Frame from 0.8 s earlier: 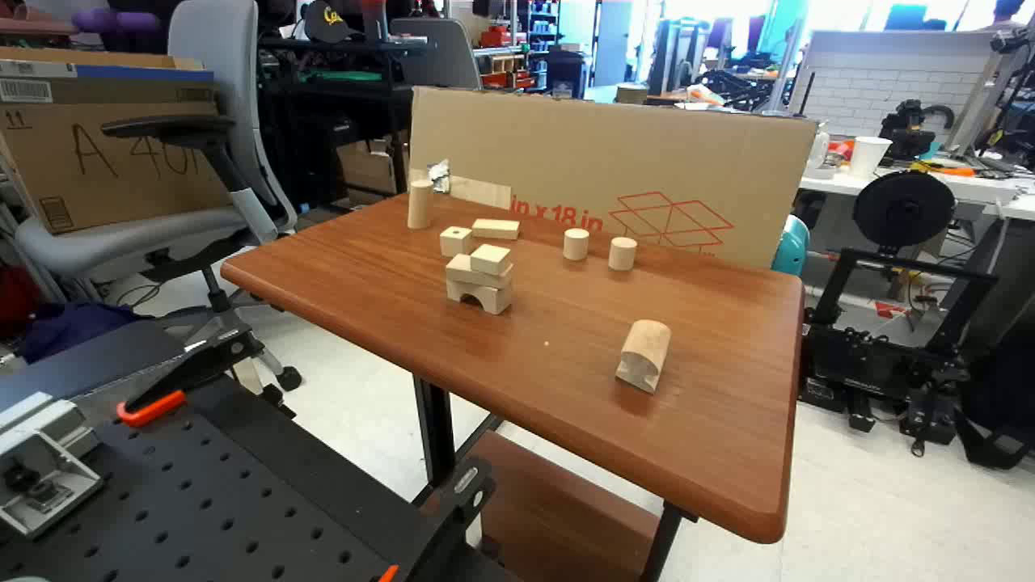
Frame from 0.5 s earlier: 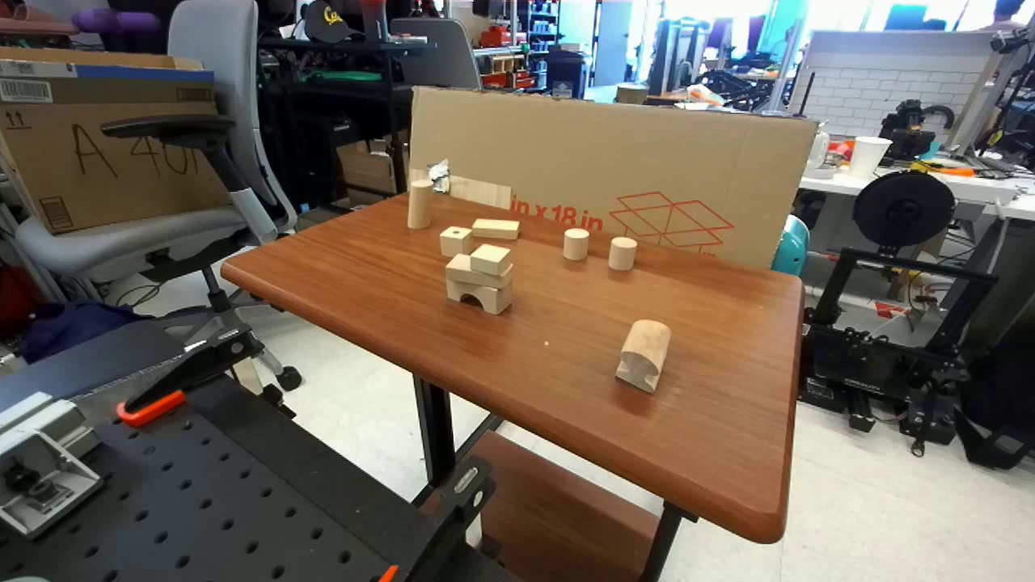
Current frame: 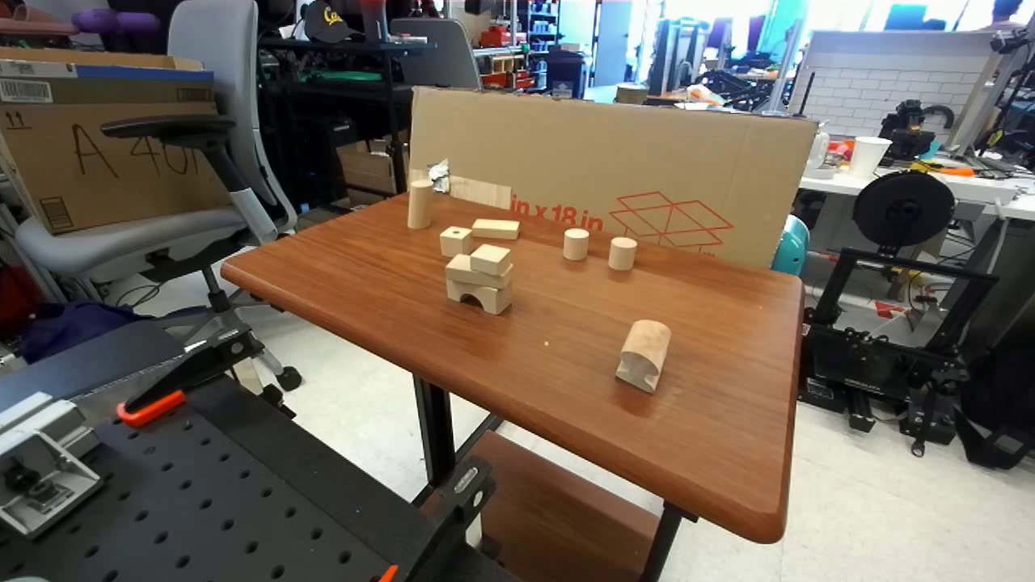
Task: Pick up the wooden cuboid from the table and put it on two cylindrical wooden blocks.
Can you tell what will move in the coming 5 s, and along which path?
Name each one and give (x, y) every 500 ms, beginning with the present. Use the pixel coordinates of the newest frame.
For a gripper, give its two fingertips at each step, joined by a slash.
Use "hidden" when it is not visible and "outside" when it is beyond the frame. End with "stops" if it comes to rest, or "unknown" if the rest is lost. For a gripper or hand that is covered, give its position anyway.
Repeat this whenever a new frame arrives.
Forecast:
gripper: (474, 7)/outside (524, 32)/(414, 16) (549, 83)/(459, 71) (528, 140)/(452, 134) (524, 173)/(457, 168) (527, 191)/(465, 184) (523, 209)/(463, 203) (525, 221)/(465, 216) (525, 227)/(467, 223) (522, 235)/(477, 233) (525, 215)/(481, 215)

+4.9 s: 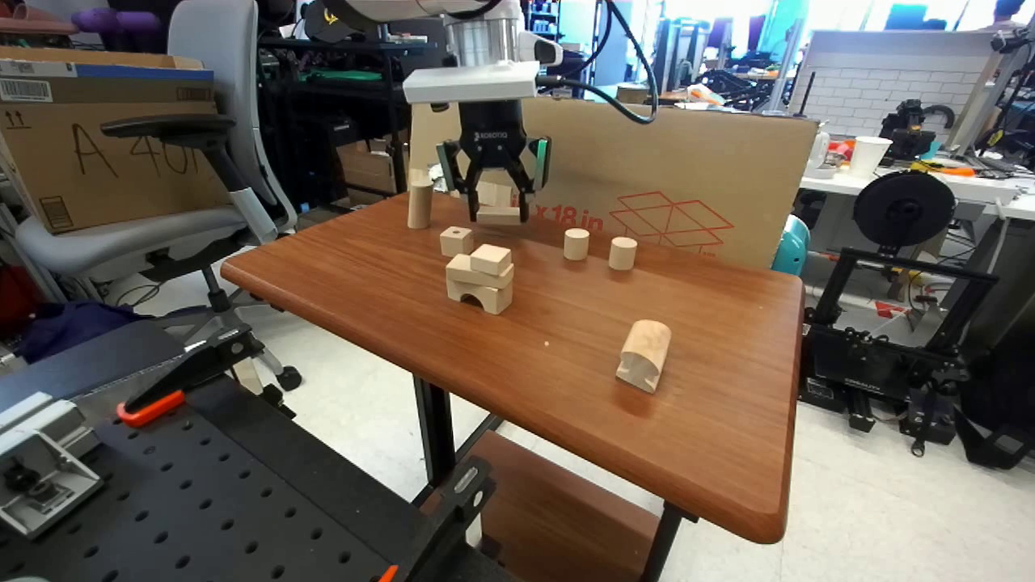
flat wooden cuboid block: (498, 215) (548, 191) (598, 167) (604, 193) (594, 213) (591, 217) (602, 218) (606, 225) (604, 230) stops
gripper: (522, 221)/(478, 221) (576, 161)/(527, 163) (631, 170)/(577, 171) (633, 205)/(578, 203) (624, 229)/(571, 224) (612, 230)/(564, 221) (632, 231)/(583, 221) (633, 239)/(583, 229) (630, 243)/(580, 232) (624, 240)/(576, 230) (635, 235)/(568, 221)

